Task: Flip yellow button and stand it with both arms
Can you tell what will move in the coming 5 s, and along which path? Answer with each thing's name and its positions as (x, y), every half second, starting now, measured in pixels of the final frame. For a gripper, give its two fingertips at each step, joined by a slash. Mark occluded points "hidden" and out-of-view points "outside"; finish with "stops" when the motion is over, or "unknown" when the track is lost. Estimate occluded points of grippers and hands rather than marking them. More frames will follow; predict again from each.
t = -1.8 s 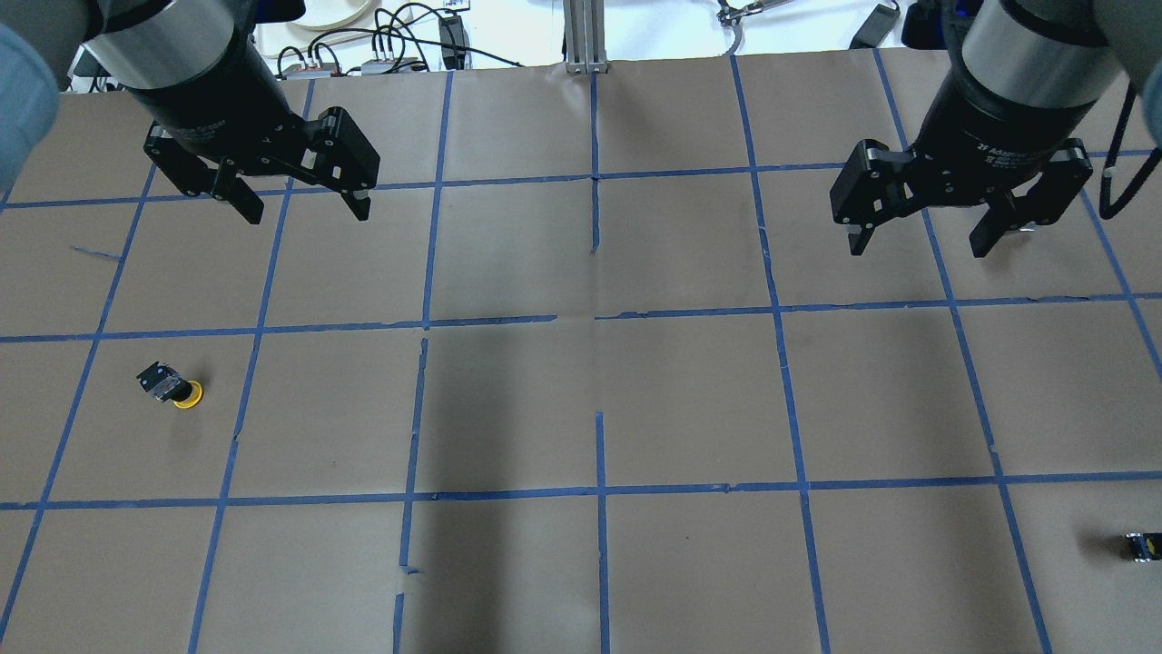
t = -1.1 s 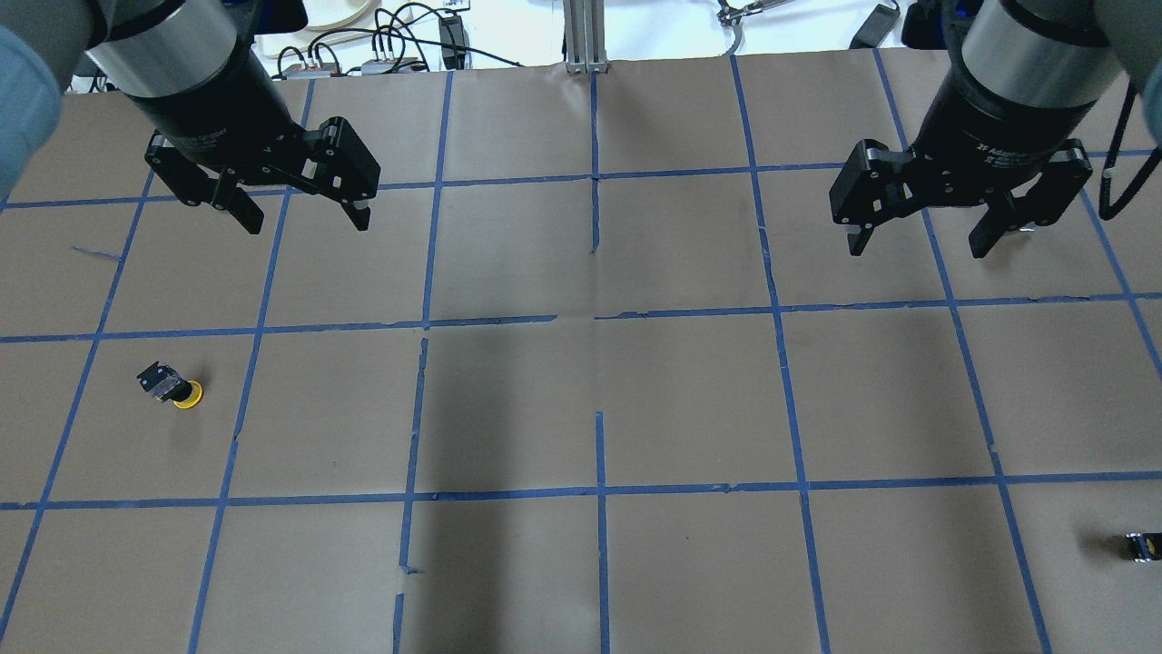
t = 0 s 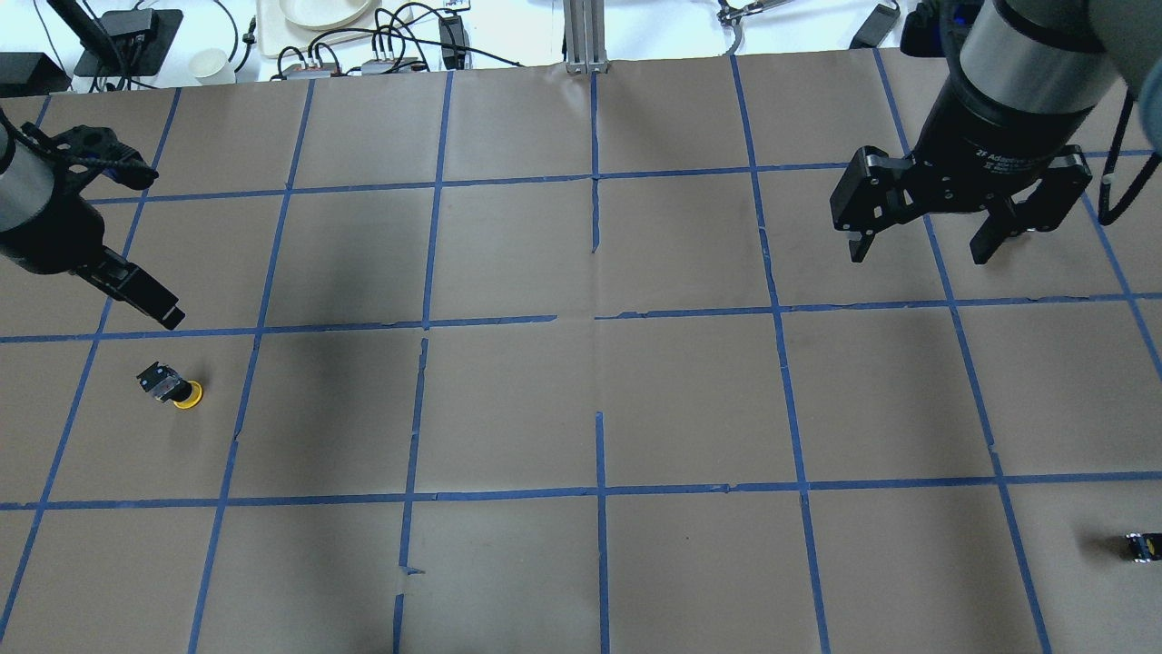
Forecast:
yellow push button: (171, 387) (171, 387) (171, 387) (171, 387) (171, 387) (171, 387) (211, 371) (252, 356) (324, 321) (433, 266) (560, 184)
robot's left gripper: (115, 286)/(176, 315) (115, 306)/(157, 348) (116, 333)/(147, 376) (129, 343)/(158, 390) (141, 355)/(166, 399) (148, 365)/(162, 389) (157, 364)/(166, 381) (211, 345)/(224, 360) (288, 306)/(304, 311) (423, 253)/(437, 242) (526, 203)/(535, 175)
robot's right gripper: (860, 254)/(972, 256) (859, 254)/(971, 256) (856, 253)/(968, 255) (858, 251)/(969, 254) (858, 251)/(969, 254) (858, 252)/(968, 255) (855, 250)/(965, 254) (819, 235)/(925, 260) (753, 191)/(835, 259) (715, 115)/(762, 215) (675, 90)/(713, 201)

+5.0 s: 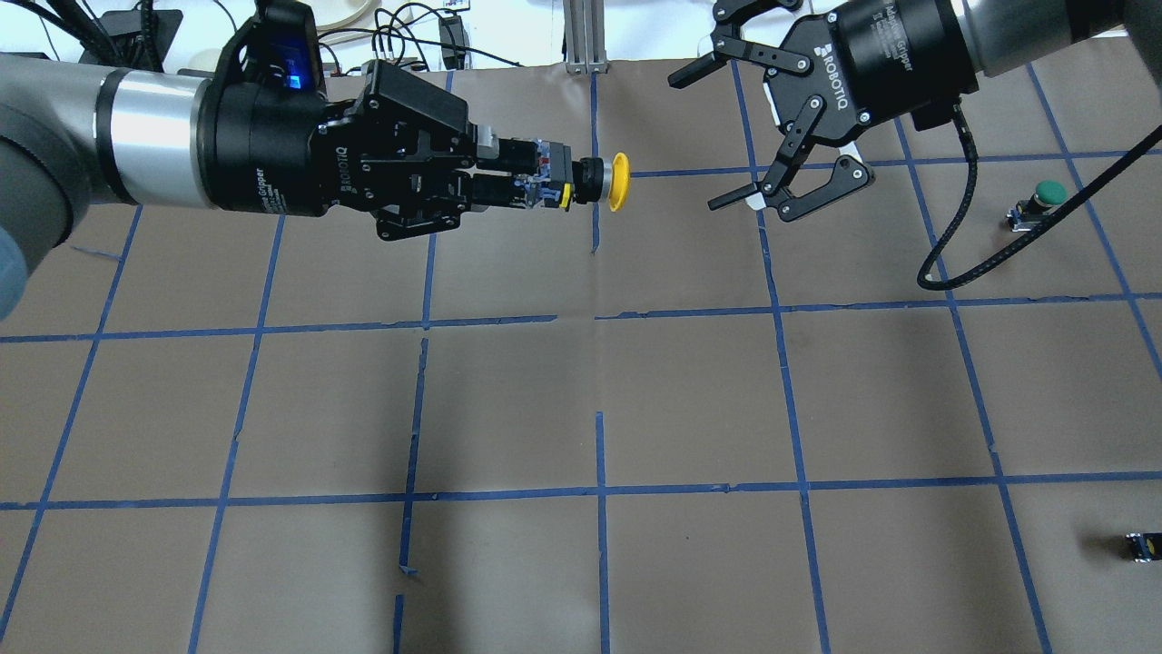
yellow push button: (568, 176) (576, 132) (579, 114) (579, 114) (580, 114) (587, 107) (614, 110) (760, 166) (883, 250) (986, 312) (1057, 318)
robot's left gripper: (528, 200)/(536, 172) (545, 147)/(548, 110) (545, 136)/(546, 99) (545, 136)/(546, 99) (544, 136)/(545, 98) (544, 137)/(545, 97) (523, 165)/(524, 57) (496, 222)/(524, 143) (426, 274)/(484, 229) (343, 227)/(424, 219) (280, 179)/(371, 192)
robot's right gripper: (674, 91)/(712, 202) (651, 88)/(685, 207) (628, 52)/(655, 183) (613, 59)/(640, 187) (606, 90)/(622, 167) (605, 99)/(617, 157) (629, 88)/(640, 145) (775, 113)/(790, 161) (889, 242)/(921, 266) (985, 290)/(1023, 293) (1058, 295)/(1095, 289)

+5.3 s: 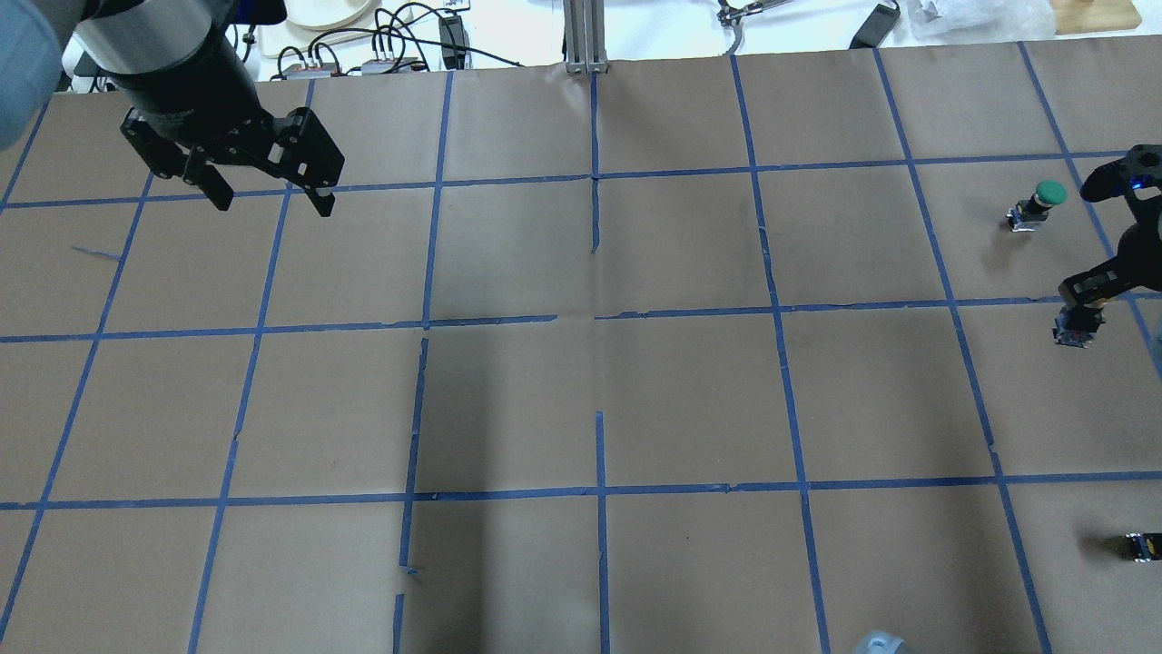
yellow push button: (1082, 322) (1091, 332) (1083, 339) (1084, 346) (1084, 349) stops
robot's left gripper: (237, 195)/(330, 201) (235, 221)/(327, 222) stops
robot's right gripper: (1075, 299)/(1110, 288) (1087, 315)/(1119, 302) (1077, 324)/(1108, 312) (1081, 332)/(1111, 321) (1080, 335)/(1110, 324) (1078, 337)/(1108, 326) (1070, 343)/(1124, 324) (1084, 338)/(1149, 319) (1109, 308)/outside (1102, 256)/outside (981, 223)/(1085, 240)

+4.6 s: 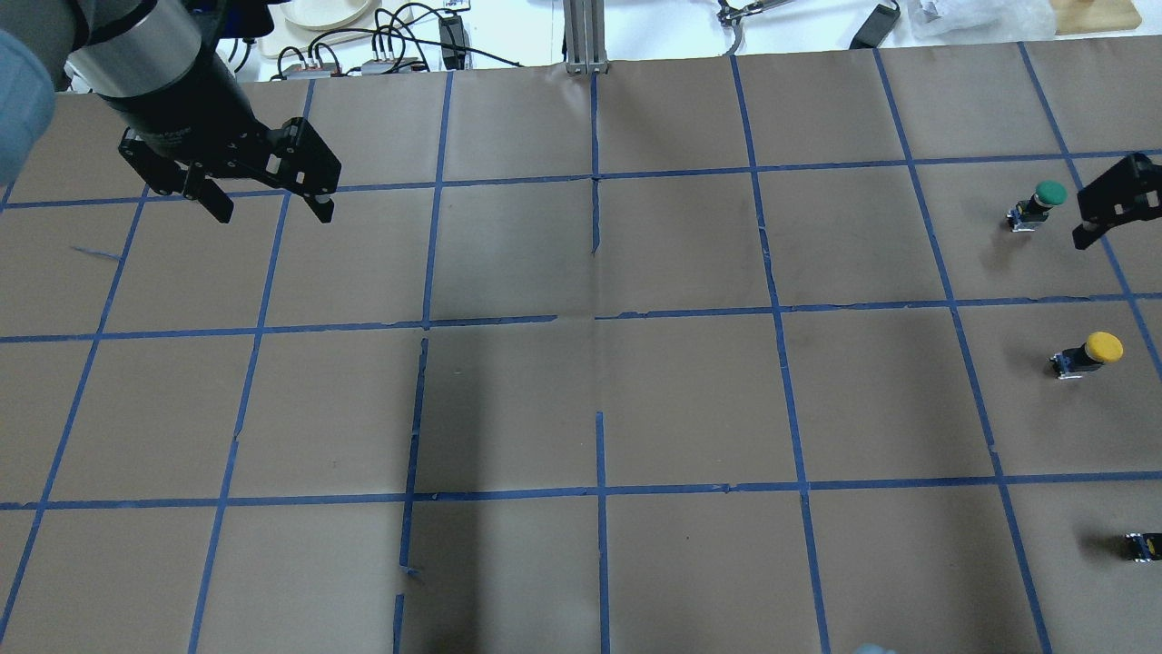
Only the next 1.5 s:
robot's right gripper: (1086, 244)/outside (957, 228)/(1063, 246) (868, 262)/(979, 277) (843, 284)/(954, 295)

